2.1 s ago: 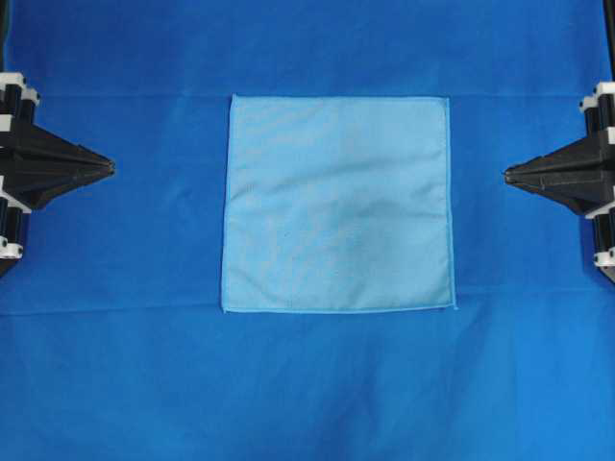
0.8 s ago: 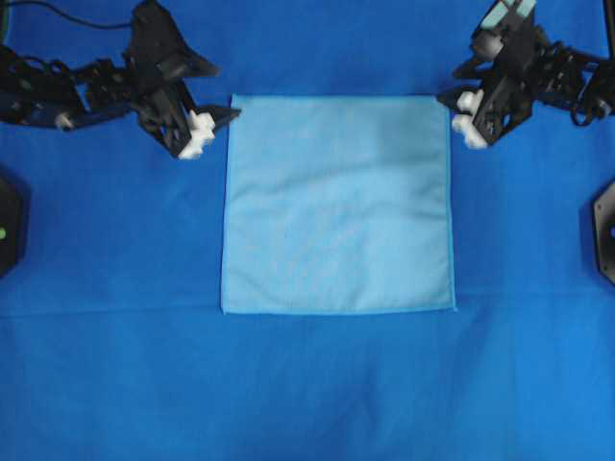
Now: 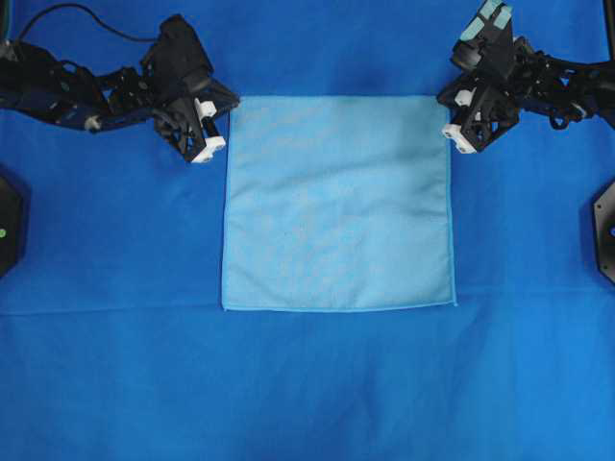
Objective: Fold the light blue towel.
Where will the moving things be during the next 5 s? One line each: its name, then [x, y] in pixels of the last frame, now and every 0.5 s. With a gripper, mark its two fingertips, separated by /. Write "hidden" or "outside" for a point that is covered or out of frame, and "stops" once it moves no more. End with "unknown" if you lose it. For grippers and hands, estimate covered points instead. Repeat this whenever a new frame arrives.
light blue towel: [338, 204] [339, 197] [339, 208] [337, 232] [337, 247] [336, 253] stops
robot's left gripper: [234, 98]/[237, 104] [236, 89]/[239, 95] [239, 93]/[241, 100] [225, 195]/[225, 203] [227, 267]/[225, 275] [220, 297]/[218, 305] [233, 286]/[231, 294] [240, 249]/[228, 307] [240, 188]/[241, 240] [233, 186]/[237, 231] [236, 213]/[237, 221]
robot's right gripper: [436, 102]/[445, 89] [437, 93]/[446, 80] [436, 98]/[446, 84] [433, 188]/[439, 172] [439, 263]/[443, 247] [441, 278]/[444, 261] [439, 281]/[443, 262] [433, 290]/[441, 242] [432, 221]/[450, 178] [428, 216]/[448, 176] [434, 205]/[441, 190]

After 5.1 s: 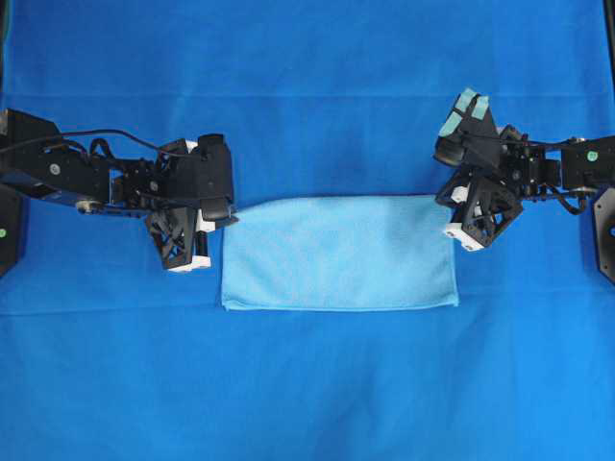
light blue towel: [339, 254] [339, 216] [342, 185] [361, 176] [383, 181] [410, 187] [458, 188] [442, 202] [393, 211] [375, 216] [368, 216]
robot's left gripper: [237, 213]/[238, 221] [236, 198]/[236, 206] [224, 178]/[224, 187] [248, 212]/[248, 222] [348, 294]/[346, 305] [404, 311]/[403, 321] [459, 323]/[457, 333] [437, 322]/[436, 332] [334, 317]/[333, 326] [329, 313]/[327, 327] [311, 285]/[305, 346]
robot's right gripper: [434, 205]/[441, 191] [440, 192]/[447, 177] [470, 163]/[477, 146] [461, 114]/[471, 98] [444, 56]/[456, 41] [412, 44]/[424, 29] [470, 46]/[482, 32] [434, 72]/[446, 58] [350, 92]/[359, 78] [342, 98]/[350, 82] [337, 108]/[362, 63]

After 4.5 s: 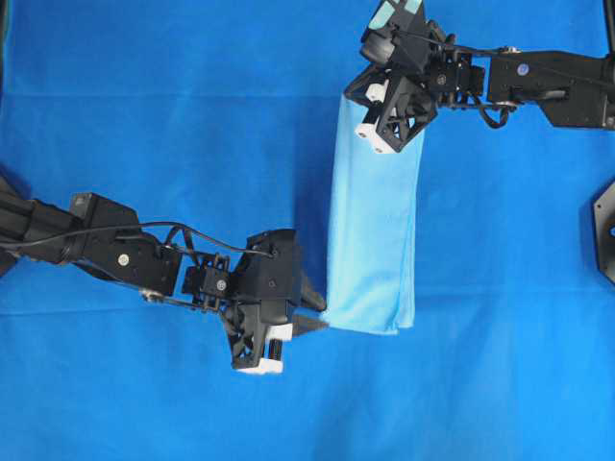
light blue towel: [375, 216] [367, 216] [359, 216] [359, 216] [359, 216] [359, 216] [358, 215] [358, 212] [358, 209] [356, 205] [355, 217]
robot's left gripper: [329, 309]/[327, 331] [309, 284]/[303, 346] [274, 236]/[268, 301] [204, 162]/[203, 227] [202, 156]/[203, 220] [274, 83]/[288, 141] [310, 75]/[329, 123] [324, 103]/[326, 109] [315, 104]/[317, 110] [311, 83]/[313, 91] [305, 164]/[305, 171]
robot's right gripper: [341, 98]/[349, 82] [339, 108]/[364, 63] [398, 139]/[418, 85] [453, 194]/[461, 134] [450, 197]/[458, 137] [414, 125]/[439, 79] [397, 130]/[421, 90] [404, 117]/[413, 102] [403, 105]/[412, 90] [404, 95]/[414, 79] [397, 161]/[405, 144]

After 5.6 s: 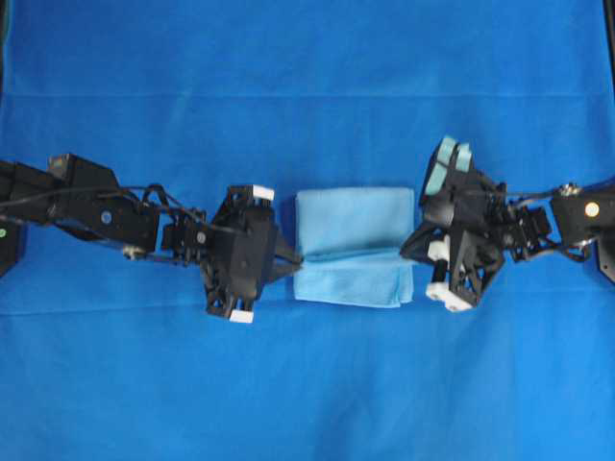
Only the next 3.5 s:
robot's left gripper: [300, 263]/[298, 270] [297, 271]/[295, 279] [301, 251]/[291, 295] [291, 238]/[280, 284] [197, 202]/[185, 257] [98, 168]/[91, 224] [85, 169]/[79, 221] [85, 169]/[79, 221]
robot's right gripper: [404, 259]/[409, 241] [404, 276]/[409, 258] [378, 301]/[391, 250] [381, 294]/[395, 241] [443, 246]/[452, 184] [524, 213]/[528, 148] [522, 203]/[529, 144] [521, 205]/[527, 147]

